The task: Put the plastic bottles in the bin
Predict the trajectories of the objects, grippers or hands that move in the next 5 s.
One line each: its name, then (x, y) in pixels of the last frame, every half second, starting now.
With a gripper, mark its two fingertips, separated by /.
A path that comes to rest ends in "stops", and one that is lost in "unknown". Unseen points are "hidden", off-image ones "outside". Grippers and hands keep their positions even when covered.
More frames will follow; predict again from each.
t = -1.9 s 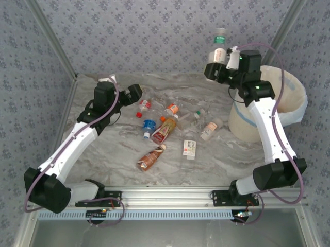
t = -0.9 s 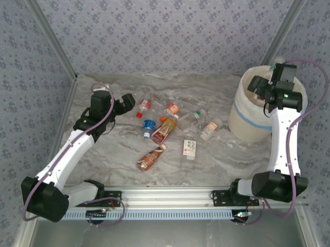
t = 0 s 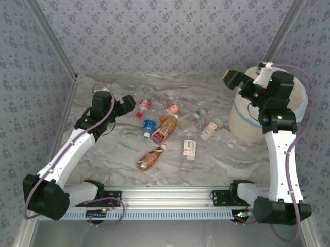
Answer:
clear bottle with white and orange label: (210, 129) (210, 129) (210, 129) (211, 128) (212, 120) (211, 107) (223, 90) (254, 65) hidden hidden hidden
robot's left gripper: (114, 104)/(130, 96) (114, 109)/(130, 101) (115, 111)/(130, 103) (115, 111)/(130, 103) (115, 112)/(131, 104) stops
robot's right gripper: (226, 74)/(240, 81) (200, 95)/(218, 102) (204, 121)/(219, 131) (202, 123)/(215, 132) (204, 127)/(214, 133) (203, 117)/(213, 121) (208, 88)/(220, 89) (245, 68)/(257, 72) (269, 82)/(281, 88) (273, 91)/(293, 101) (266, 90)/(288, 100)

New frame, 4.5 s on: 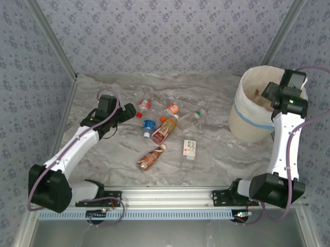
clear bottle with red label and red cap: (145, 105) (145, 105) (145, 105) (145, 105) (145, 105) (146, 104) (143, 103) (139, 92) (146, 89) (162, 93) (171, 95)
robot's left gripper: (115, 114)/(131, 106) (116, 114)/(131, 106) (118, 116)/(134, 108) (124, 119)/(141, 114) (132, 109)/(143, 107) (138, 112)/(146, 112) (138, 112)/(143, 112) (135, 101)/(140, 101) (145, 99)/(149, 99) (159, 103)/(163, 104) (168, 104)/(171, 106)
robot's right gripper: (273, 91)/(293, 101) (266, 90)/(288, 100) (224, 83)/(246, 87) (215, 88)/(236, 92) (219, 88)/(240, 93) (222, 88)/(243, 94) (222, 89)/(243, 94) (218, 88)/(238, 95) (209, 85)/(226, 93) (180, 84)/(192, 90) (166, 82)/(177, 87)

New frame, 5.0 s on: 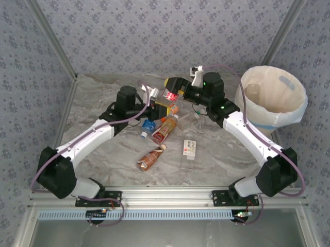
clear bottle with red label and red cap: (171, 95) (180, 94) (205, 88) (245, 81) (271, 83) hidden hidden hidden hidden hidden hidden
robot's left gripper: (168, 105)/(171, 106) (170, 105)/(174, 108) (160, 101)/(171, 109) (140, 97)/(156, 101) (134, 98)/(151, 100) (128, 105)/(146, 105) (121, 108)/(140, 105) (115, 112)/(132, 105) stops
robot's right gripper: (166, 82)/(177, 87) (169, 85)/(177, 88) (197, 77)/(207, 79) (251, 68)/(263, 73) (276, 72)/(289, 79) (274, 80)/(292, 94) (247, 78)/(265, 88) (205, 100)/(224, 105) (186, 132)/(205, 134) (180, 151)/(198, 152) (182, 155)/(194, 155)

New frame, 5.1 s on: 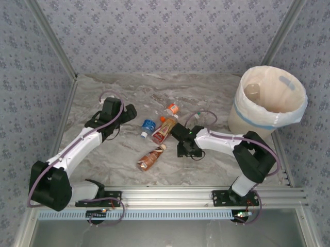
clear square bottle with white label: (189, 152) (192, 134) (205, 105) (231, 75) (270, 71) (285, 74) hidden (267, 102) stops
robot's left gripper: (115, 114)/(131, 106) (115, 115)/(131, 106) (115, 115)/(131, 106) (116, 114)/(132, 106) (118, 114)/(133, 107) (124, 118)/(138, 110) (125, 122)/(139, 115) (125, 124)/(140, 117) (128, 138)/(144, 134) (136, 153)/(153, 157) (139, 160)/(155, 167)
robot's right gripper: (183, 153)/(195, 153) (187, 135)/(200, 134) (192, 108)/(205, 108) (220, 73)/(235, 74) (259, 69)/(276, 72) (276, 78)/(294, 78) (273, 81)/(299, 80) (264, 76)/(290, 80) (222, 82)/(244, 83) (204, 87)/(225, 87) (203, 87)/(224, 88)

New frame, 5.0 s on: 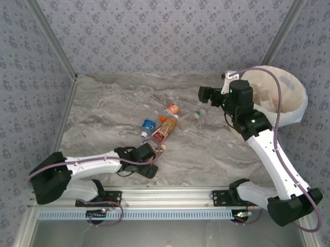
brown coffee bottle: (151, 158) (153, 158) (159, 143) (168, 120) (174, 106) (176, 105) (177, 104) (200, 96) (266, 80) (262, 85) (249, 89)
robot's left gripper: (139, 160)/(155, 168) (146, 161)/(154, 165) (153, 152)/(161, 157) (160, 123)/(169, 127) (172, 107)/(180, 110) (173, 108)/(181, 111) (173, 107)/(183, 112) (161, 102)/(176, 109) (127, 108)/(144, 103) (131, 124)/(147, 120) (134, 126)/(149, 123)
robot's right gripper: (203, 87)/(224, 88) (204, 88)/(224, 88) (203, 88)/(224, 89) (193, 89)/(211, 92) (175, 92)/(187, 98) (175, 92)/(183, 95) (178, 92)/(181, 93) (195, 89)/(199, 90) (273, 68)/(278, 71) (265, 72)/(273, 77) (266, 72)/(280, 84)

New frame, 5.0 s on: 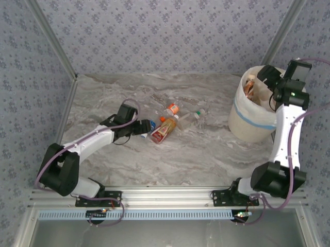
clear bottle with blue label: (150, 123) (150, 123) (150, 122) (149, 119) (158, 105) (168, 99) (175, 99) (188, 97) (218, 91) (259, 88) (277, 93)
robot's left gripper: (134, 126)/(148, 123) (141, 131)/(150, 129) (148, 129)/(152, 129) (144, 128)/(148, 128) (152, 115)/(155, 115) (168, 109)/(171, 110) (174, 109)/(177, 111) (172, 108)/(179, 112) (156, 106)/(170, 110) (129, 109)/(147, 106) (122, 111)/(140, 106)
robot's right gripper: (266, 72)/(280, 84) (252, 74)/(269, 86) (246, 75)/(263, 86) (224, 83)/(240, 91) (198, 84)/(212, 89) (178, 83)/(191, 86) (172, 86)/(183, 90) (175, 86)/(182, 88) (213, 79)/(222, 82) (264, 75)/(274, 81) (286, 80)/(297, 89)

